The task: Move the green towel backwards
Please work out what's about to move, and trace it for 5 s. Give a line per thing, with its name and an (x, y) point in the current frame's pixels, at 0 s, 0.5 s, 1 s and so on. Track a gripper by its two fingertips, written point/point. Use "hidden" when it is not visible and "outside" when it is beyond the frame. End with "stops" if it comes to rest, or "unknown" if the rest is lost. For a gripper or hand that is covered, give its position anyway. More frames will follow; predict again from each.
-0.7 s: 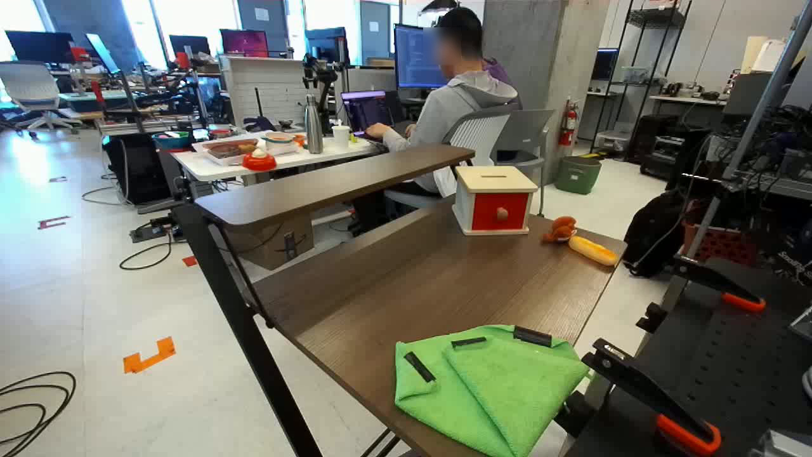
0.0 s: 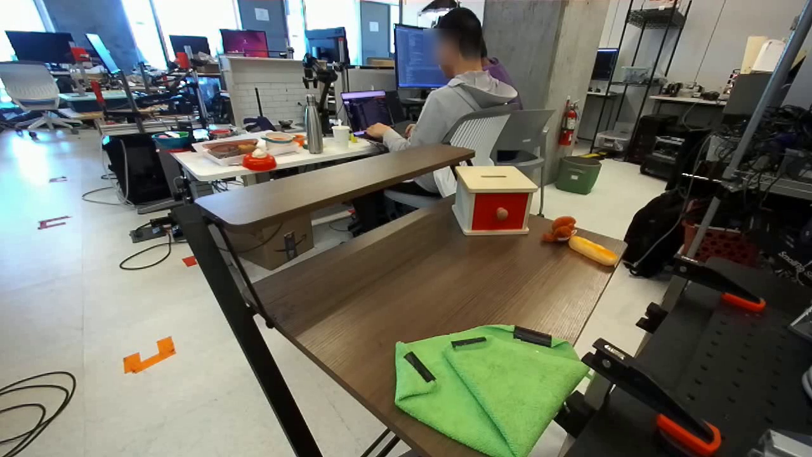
green towel: (488, 383) (488, 383) (488, 383) (488, 383) (488, 383) (488, 383) (488, 383) (479, 379) (475, 372) (476, 364) (469, 338)
gripper: outside (680, 112)/(640, 139) (651, 209)/(616, 248) (584, 264)/(545, 301) (562, 315)/(525, 358) (543, 341)/(508, 388) (509, 352)/(477, 400) (485, 345)/(450, 389) (466, 322)/(427, 357) (473, 322)/(436, 355) (471, 300)/(435, 327)

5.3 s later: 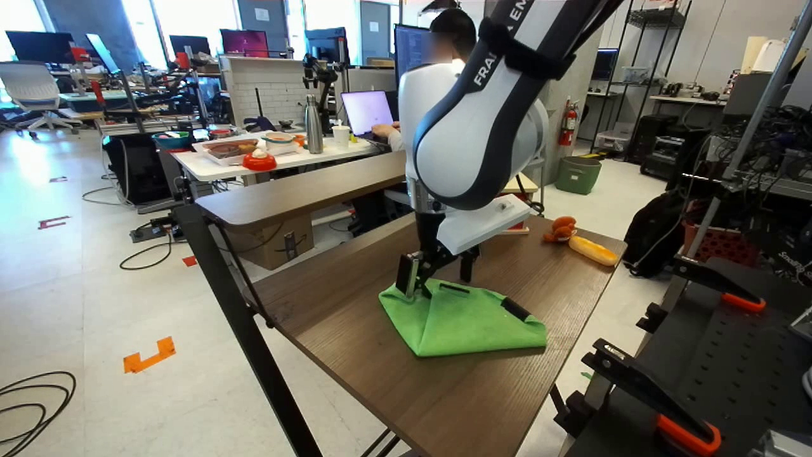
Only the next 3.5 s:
green towel: (459, 319) (437, 287) (426, 268) stops
gripper: (464, 281)/(427, 304) (454, 251)/(416, 268) (450, 238)/(411, 252) (444, 234)/(405, 247) (463, 210)/(420, 229) (501, 167)/(459, 189) (519, 159)/(477, 179) (519, 159)/(477, 179)

